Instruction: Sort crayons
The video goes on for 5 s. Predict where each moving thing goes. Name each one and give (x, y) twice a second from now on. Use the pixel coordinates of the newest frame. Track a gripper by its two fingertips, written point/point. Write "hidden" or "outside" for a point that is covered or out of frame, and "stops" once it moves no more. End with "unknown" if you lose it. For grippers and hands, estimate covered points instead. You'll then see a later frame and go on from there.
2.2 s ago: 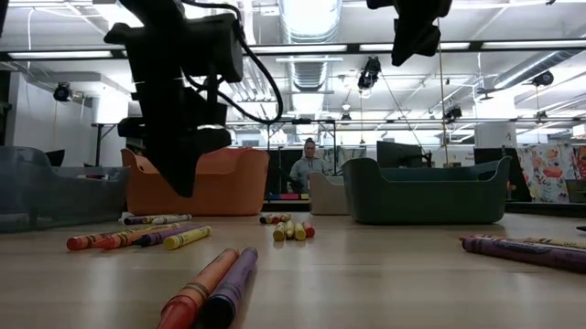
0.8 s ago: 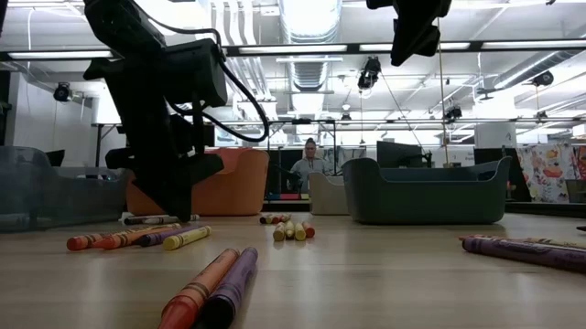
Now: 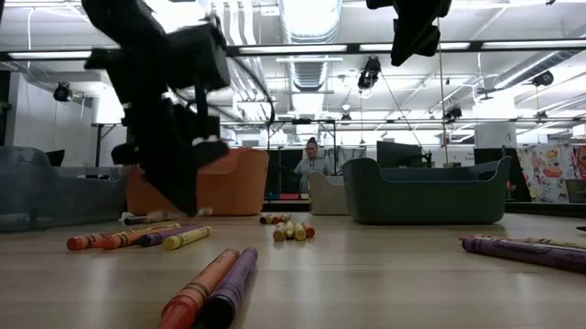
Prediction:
white crayon: (179, 214) (144, 137) (73, 173) hidden hidden hidden hidden hidden hidden hidden hidden
robot's left gripper: (194, 209)/(194, 209) (148, 137)/(148, 137) (64, 170)/(65, 170) (65, 166)/(72, 168) (132, 113)/(137, 113) (211, 47)/(213, 44) (214, 43)/(215, 40) (221, 41)/(222, 40) stops
robot's right gripper: (396, 59)/(396, 63) (396, 59)/(396, 63) (396, 59)/(396, 63) (396, 59)/(396, 63) (425, 38)/(425, 43) (540, 40)/(539, 47) outside outside outside outside outside

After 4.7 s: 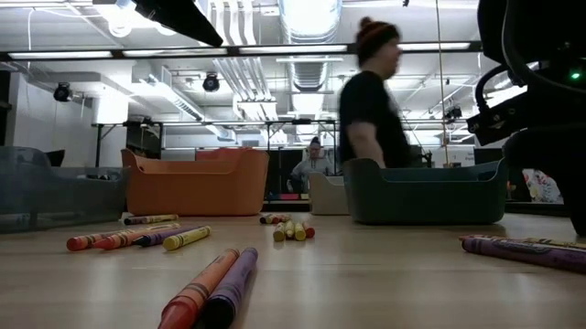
black crayon: (583, 228) (581, 230) (506, 186) (430, 143) (354, 99) (338, 111) (352, 136) hidden hidden hidden hidden
robot's left gripper: (221, 43)/(221, 42) (220, 43)/(221, 42) (221, 42)/(222, 42) (226, 42)/(227, 41) (259, 67)/(259, 67) (244, 100)/(245, 99) (240, 94)/(240, 94) (235, 96)/(236, 95) (241, 89)/(242, 87) (254, 60)/(253, 57) (251, 31)/(250, 26)
robot's right gripper: outside (584, 238)/(584, 237) (485, 165)/(485, 165) (391, 61)/(392, 62) (337, 82)/(337, 83) (327, 87)/(327, 87) (334, 93)/(334, 93) (349, 161)/(349, 161) (349, 146)/(353, 148) (349, 111)/(353, 119) (424, 50)/(426, 66)

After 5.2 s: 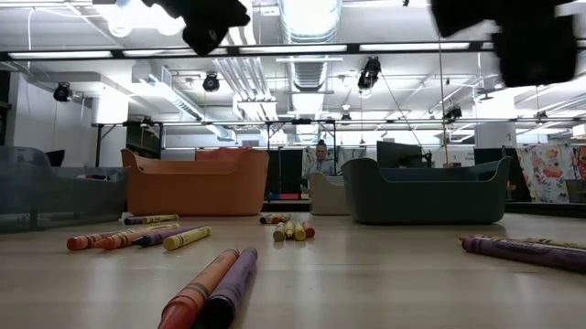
robot's left gripper: (246, 17)/(244, 12) outside (213, 24)/(210, 18) (215, 33)/(212, 28) (233, 125)/(235, 123) (191, 184)/(194, 184) (180, 197)/(183, 198) (176, 198)/(179, 199) (172, 198)/(180, 202) (166, 207)/(174, 211) (172, 212)/(180, 215)
robot's right gripper: (513, 64)/(517, 79) outside outside outside (466, 146)/(469, 147) (436, 120)/(437, 122) (434, 119)/(435, 121) (431, 117)/(432, 119) (427, 115)/(429, 117) stops

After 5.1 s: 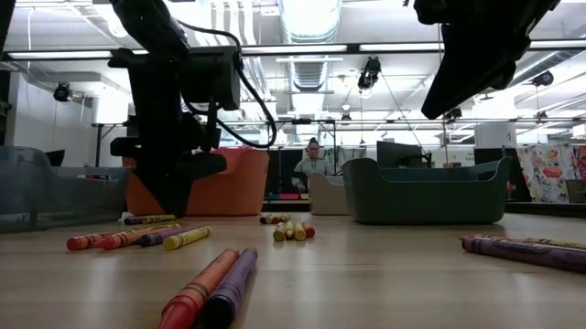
yellow crayon: (154, 218) (154, 218) (159, 218) (170, 217) (182, 216) (262, 84) (228, 92) (207, 139) (201, 155) hidden hidden
robot's left gripper: (172, 213)/(180, 216) (168, 209)/(176, 213) (167, 216)/(175, 220) (175, 219)/(181, 221) (188, 213)/(188, 213) (271, 71)/(271, 71) (225, 101)/(225, 101) (199, 142)/(199, 142) (211, 163)/(211, 163) (207, 180)/(208, 180) (223, 153)/(225, 152)
robot's right gripper: (426, 114)/(428, 116) (424, 112)/(425, 114) (423, 112)/(425, 114) (423, 111)/(424, 114) (426, 112)/(427, 114) (395, 77)/(395, 80) (362, 62)/(363, 63) (361, 101)/(364, 103) (367, 111)/(371, 113) (361, 105)/(364, 108) (350, 46)/(354, 51)

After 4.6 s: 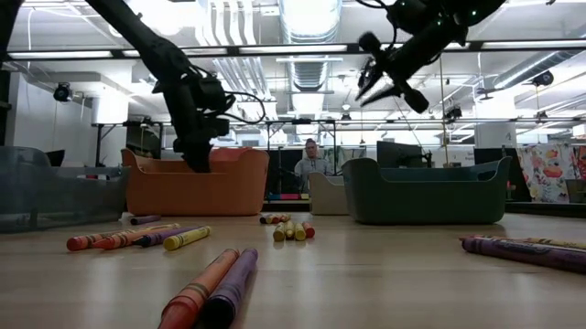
gray crayon: hidden hidden hidden hidden hidden hidden hidden hidden (536, 120) (346, 85) (207, 71)
robot's left gripper: (207, 178)/(208, 178) (235, 133)/(236, 130) (248, 71)/(250, 69) (248, 69)/(250, 67) (247, 71)/(249, 68) (247, 71)/(249, 68) (247, 71)/(249, 68) (247, 70)/(249, 67) (247, 53)/(249, 50) (231, 7)/(233, 1) outside
robot's right gripper: (356, 98)/(359, 102) (371, 37)/(376, 43) outside outside outside outside outside outside (508, 121)/(508, 121) (326, 72)/(326, 72) (214, 47)/(214, 47)

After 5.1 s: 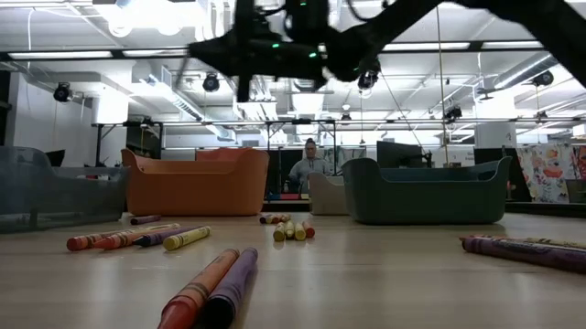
gray crayon: (182, 69) (156, 103) (130, 137) hidden hidden hidden hidden hidden hidden hidden hidden
robot's left gripper: outside outside outside outside outside outside outside (36, 38)/(47, 30) outside outside outside
robot's right gripper: (192, 46)/(192, 46) (129, 75)/(129, 75) (126, 119)/(126, 119) (121, 127)/(124, 129) (132, 94)/(135, 99) (263, 57)/(264, 60) (332, 3)/(333, 8) (346, 6)/(346, 12) (345, 7)/(346, 12) stops

